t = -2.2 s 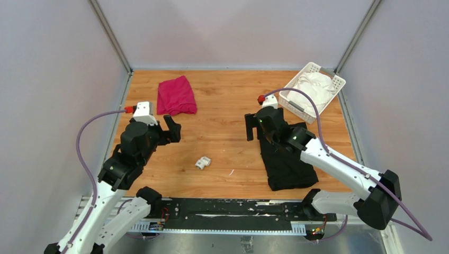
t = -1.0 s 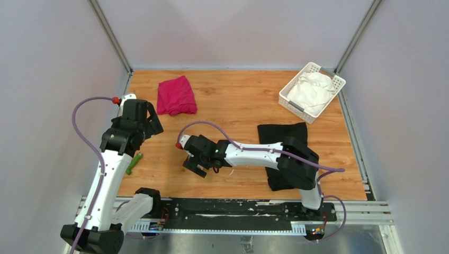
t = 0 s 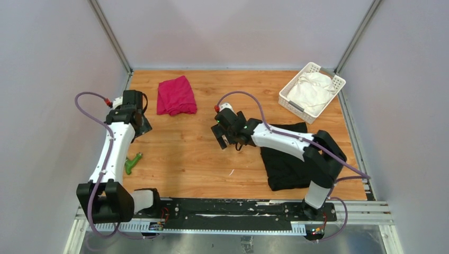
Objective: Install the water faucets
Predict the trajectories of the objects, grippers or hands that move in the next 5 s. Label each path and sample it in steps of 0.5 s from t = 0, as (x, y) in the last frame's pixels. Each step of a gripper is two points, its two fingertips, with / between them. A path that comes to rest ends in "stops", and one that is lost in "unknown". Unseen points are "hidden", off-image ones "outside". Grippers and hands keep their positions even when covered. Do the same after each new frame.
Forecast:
green faucet: (133, 163) (132, 161) (132, 159) (147, 153) (177, 141) (192, 134) stops
robot's left gripper: (121, 143)/(140, 132) (112, 167)/(126, 154) (120, 171)/(129, 156) (132, 158)/(136, 151) (186, 137)/(194, 134) (189, 129)/(196, 124) (190, 130)/(197, 125) stops
robot's right gripper: (224, 141)/(241, 131) (226, 140)/(244, 130) (229, 143)/(247, 133) (229, 142)/(248, 133) (239, 132)/(257, 127) (215, 139)/(229, 137) (197, 133)/(208, 132) (196, 131)/(200, 131) (194, 132)/(200, 133) stops

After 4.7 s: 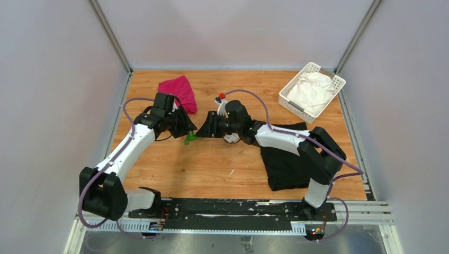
green faucet: (192, 136) (197, 132) (205, 125) (208, 122) (205, 119) (201, 119) (199, 119) stops
robot's left gripper: (189, 132)/(196, 128) (187, 131)/(195, 127) (179, 123)/(197, 118) (193, 127)/(204, 123) (202, 123)/(205, 120) (205, 122)/(206, 119) (206, 123)/(207, 121) (207, 124)/(207, 122) stops
robot's right gripper: (196, 135)/(201, 135) (195, 135)/(198, 135) (212, 125)/(214, 125) (218, 121)/(219, 122) (214, 119)/(214, 121) (210, 118)/(209, 120) (208, 121)/(208, 122) (208, 122)/(208, 123) stops

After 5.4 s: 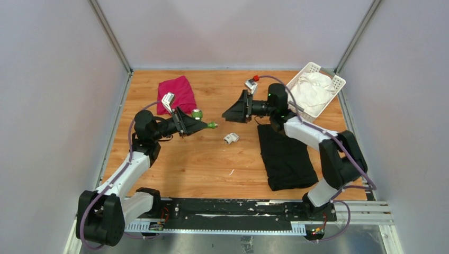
green faucet: (199, 122) (194, 123) (191, 125) (192, 128) (191, 129) (190, 128) (189, 130) (189, 131) (189, 133) (189, 133) (193, 133)
robot's left gripper: (207, 126)/(207, 124) (199, 125)/(201, 123) (196, 130)/(199, 128) (197, 132)/(200, 130) (196, 134)/(199, 132) (196, 132)/(198, 130) (194, 134)/(197, 132) (194, 135)/(197, 134) (194, 136)/(198, 135) stops
robot's right gripper: (222, 115)/(225, 119) (240, 129)/(251, 129) (233, 136)/(244, 132) (233, 139)/(236, 138) (236, 140)/(245, 136) (226, 120)/(237, 117) (233, 135)/(246, 129) (238, 139)/(253, 134) (231, 145)/(247, 141) (226, 146)/(236, 144) (229, 147)/(236, 144)

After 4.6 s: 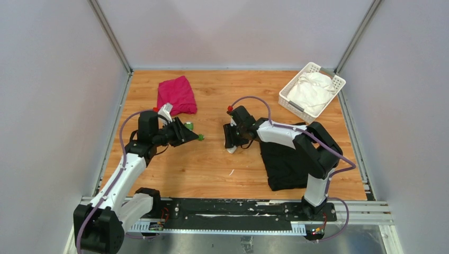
green faucet: (189, 133) (194, 133) (201, 128) (207, 126) (208, 129) (208, 131) (210, 132) (211, 133) (212, 135) (215, 138) (216, 137)
robot's left gripper: (195, 137)/(198, 136) (197, 138)/(200, 137) (205, 132)/(208, 132) (212, 130)/(213, 130) (214, 133)/(215, 133) (214, 134)/(216, 134) (215, 136)/(217, 136) (217, 138)/(219, 139) (219, 138)/(220, 141) (222, 143)/(221, 148) (224, 138)/(224, 144)
robot's right gripper: (226, 147)/(234, 145) (230, 146)/(237, 143) (230, 143)/(235, 136) (229, 153)/(233, 145) (229, 144)/(234, 136) (226, 145)/(231, 137) (227, 145)/(231, 137) (227, 149)/(231, 142) (229, 150)/(231, 144) (229, 155)/(228, 153) (228, 153)/(226, 151)

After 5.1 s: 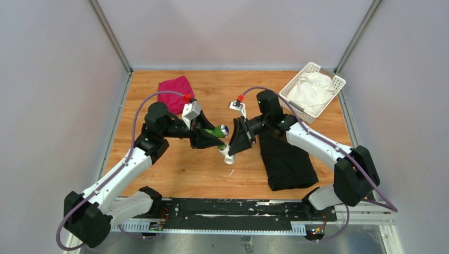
green faucet: (216, 136) (218, 131) (220, 126) (208, 124) (199, 125) (197, 126) (200, 125) (201, 124) (200, 125) (200, 125) (206, 130)
white pipe elbow fitting: (227, 154) (227, 150) (231, 146) (240, 148) (245, 148) stops
robot's left gripper: (225, 138)/(224, 144) (226, 135)/(226, 140) (228, 129)/(231, 129) (211, 126)/(215, 125) (202, 131)/(205, 129) (201, 129)/(204, 127) (207, 128)/(208, 125) (207, 128)/(209, 125) (207, 128)/(209, 125) (207, 128)/(209, 125) (208, 133)/(211, 125)
robot's right gripper: (228, 153)/(227, 151) (228, 150)/(228, 146) (229, 146)/(233, 142) (241, 146)/(247, 142) (240, 151)/(246, 148) (230, 140)/(244, 130) (211, 143)/(219, 129) (205, 137)/(211, 127) (205, 137)/(210, 129) (206, 135)/(209, 131) (215, 140)/(217, 135)

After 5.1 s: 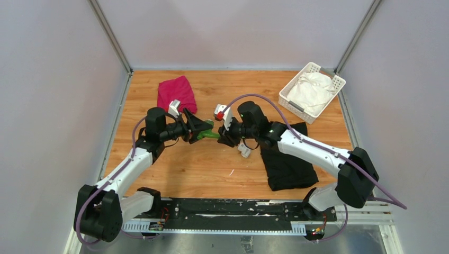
green faucet: (208, 131) (210, 134) (208, 136) (206, 137) (206, 137) (205, 136) (205, 135) (203, 130) (197, 124) stops
robot's left gripper: (208, 134)/(212, 126) (212, 137)/(215, 130) (213, 141)/(216, 137) (214, 142)/(216, 139) (215, 141)/(217, 137) (214, 141)/(217, 137) (214, 138)/(216, 135) (210, 136)/(213, 134) (202, 127)/(206, 126) (203, 129)/(207, 127) (204, 131)/(208, 130)
robot's right gripper: (218, 140)/(220, 135) (223, 144)/(224, 138) (217, 142)/(218, 136) (217, 143)/(218, 137) (217, 143)/(218, 137) (216, 143)/(217, 138) (219, 148)/(224, 132) (239, 132)/(254, 118) (246, 145)/(257, 144) (245, 146)/(257, 151) (236, 142)/(248, 147)

